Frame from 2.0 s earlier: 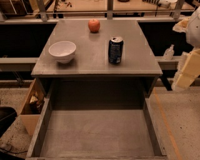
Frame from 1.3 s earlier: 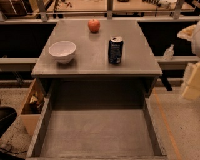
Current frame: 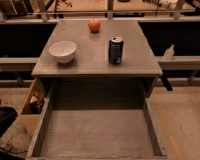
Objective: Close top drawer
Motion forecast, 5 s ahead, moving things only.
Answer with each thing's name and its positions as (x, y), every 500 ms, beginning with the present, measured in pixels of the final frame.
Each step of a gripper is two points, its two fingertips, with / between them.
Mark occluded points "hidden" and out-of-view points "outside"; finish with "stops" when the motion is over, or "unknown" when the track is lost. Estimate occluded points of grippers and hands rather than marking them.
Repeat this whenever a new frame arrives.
gray top drawer: (97, 121) (97, 121) (97, 121) (97, 121) (97, 121) (97, 121) (97, 121) (97, 119) (97, 118) (97, 115) (97, 109)

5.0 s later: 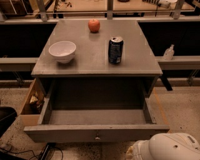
gray top drawer: (97, 109) (97, 106) (97, 103) (97, 101) (97, 98) (97, 96) (97, 95) (97, 93) (97, 92) stops
robot gripper with yellow fingers: (127, 154)/(131, 159) (124, 147)/(128, 154) (121, 139)/(124, 148) (119, 130)/(122, 139) (117, 122)/(120, 129) (115, 115)/(118, 122) (115, 112)/(118, 119) (115, 107)/(118, 115) (116, 103)/(118, 110) (116, 104)/(118, 111) (120, 107)/(123, 114)

